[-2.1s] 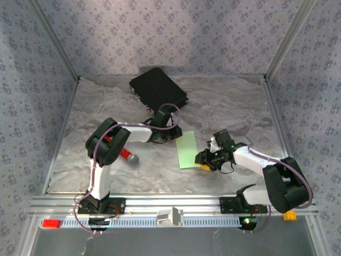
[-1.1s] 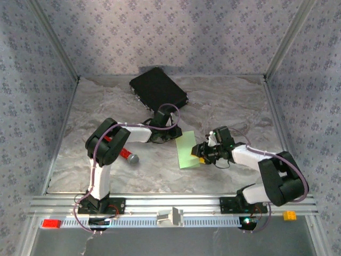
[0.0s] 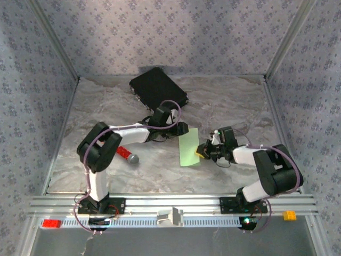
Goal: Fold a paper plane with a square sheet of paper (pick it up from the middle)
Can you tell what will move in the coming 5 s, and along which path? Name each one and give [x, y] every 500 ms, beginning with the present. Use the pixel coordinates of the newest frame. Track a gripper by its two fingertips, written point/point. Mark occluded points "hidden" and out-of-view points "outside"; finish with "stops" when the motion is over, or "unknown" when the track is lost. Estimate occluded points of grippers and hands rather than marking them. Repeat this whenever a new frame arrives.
robot's left gripper: [180, 133]/[188, 130] [176, 136]/[184, 136] [188, 150]/[196, 157] [191, 155]/[199, 167] [190, 154]/[197, 165] [192, 157]/[195, 161] [193, 160]/[193, 160] [198, 159]/[198, 159] [197, 160]/[197, 160] [195, 157]/[197, 158] [195, 156]/[196, 157]
robot's right gripper: [195, 152]/[195, 152] [195, 146]/[196, 148] [195, 146]/[196, 147] [195, 145]/[196, 147] [195, 145]/[196, 147] [196, 145]/[197, 147] [199, 143]/[201, 147] [209, 146]/[211, 150] [204, 156]/[205, 156] [200, 154]/[201, 155] [200, 154]/[201, 154]

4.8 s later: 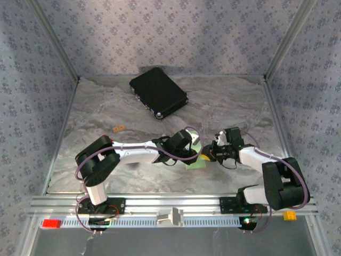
robot's left gripper: [194, 156]/[196, 157] [196, 156]/[196, 156] [192, 155]/[192, 155] [188, 154]/[188, 154] stops
robot's right gripper: [200, 154]/[201, 154] [200, 156]/[200, 157] [201, 160]/[201, 160] [201, 160]/[201, 160] [201, 160]/[201, 160] [201, 160]/[201, 160] [201, 160]/[201, 160] [201, 160]/[201, 160] [201, 159]/[202, 160] [195, 152]/[195, 152] [190, 151]/[191, 151]

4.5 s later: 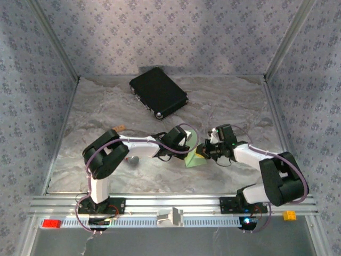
robot's left gripper: [186, 153]/[186, 153] [187, 153]/[187, 153] [187, 153]/[187, 153] [187, 153]/[187, 153] [187, 153]/[187, 153] [187, 153]/[187, 153] [187, 153]/[187, 153] [187, 153]/[187, 153] [187, 153]/[187, 153] [181, 148]/[186, 150] [191, 151]/[191, 151]
robot's right gripper: [195, 152]/[195, 152] [190, 151]/[191, 151] [192, 154]/[192, 154] [193, 150]/[193, 150] [197, 150]/[197, 150] [197, 145]/[197, 146] [201, 147]/[201, 147] [201, 142]/[201, 142] [195, 153]/[195, 153] stops

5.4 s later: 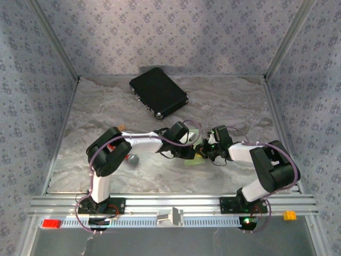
robot's left gripper: [193, 158]/[194, 158] [192, 161]/[193, 161] [191, 163]/[192, 163] [190, 165]/[191, 165] [189, 165]/[190, 165] [191, 160]/[191, 160] [191, 165]/[191, 165] stops
robot's right gripper: [194, 152]/[195, 152] [195, 151]/[195, 152] [196, 151]/[196, 152] [196, 152]/[196, 152] [196, 152]/[196, 152] [196, 152]/[196, 152] [195, 149]/[195, 149] [194, 156]/[194, 156] [199, 151]/[199, 151] [204, 146]/[205, 146] [202, 142]/[202, 142]

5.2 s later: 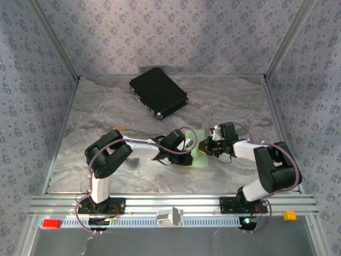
robot's left gripper: [192, 164]/[192, 164] [194, 157]/[194, 157] [195, 159]/[195, 159] [193, 161]/[193, 161] [191, 163]/[191, 163] [190, 165]/[190, 165] [188, 167]/[189, 167] [190, 151]/[191, 152] [192, 152]/[193, 152] stops
robot's right gripper: [197, 148]/[197, 148] [199, 150]/[199, 150] [199, 150]/[199, 150] [199, 150]/[199, 150] [199, 150]/[199, 150] [199, 150]/[199, 150] [199, 150]/[199, 150] [200, 143]/[201, 144] [205, 153]/[207, 156] [202, 159]/[207, 163] [201, 157]/[206, 162]

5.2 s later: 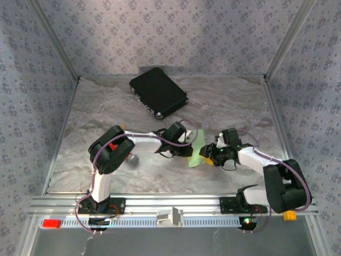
light green folded paper: [197, 148] [197, 148] [196, 148] [196, 149] [196, 149] [198, 147] [201, 142] hidden [201, 144] [196, 146] [191, 147]
robot's left gripper: [191, 154]/[192, 154] [191, 154]/[191, 154] [191, 155]/[191, 155] [191, 155]/[191, 155] [191, 155]/[191, 155] [186, 154]/[189, 154] [175, 142]/[180, 143] [157, 137]/[168, 138] [138, 138]/[152, 136] [135, 140]/[149, 138] [159, 144]/[167, 143]
robot's right gripper: [199, 155]/[205, 160] [199, 148]/[204, 153] [200, 145]/[203, 149] [200, 146]/[203, 149] [201, 147]/[202, 148] [202, 146]/[202, 146] [204, 138]/[204, 138] [212, 137]/[212, 137] [207, 136]/[207, 136] [177, 148]/[182, 147] [197, 142]/[199, 143]

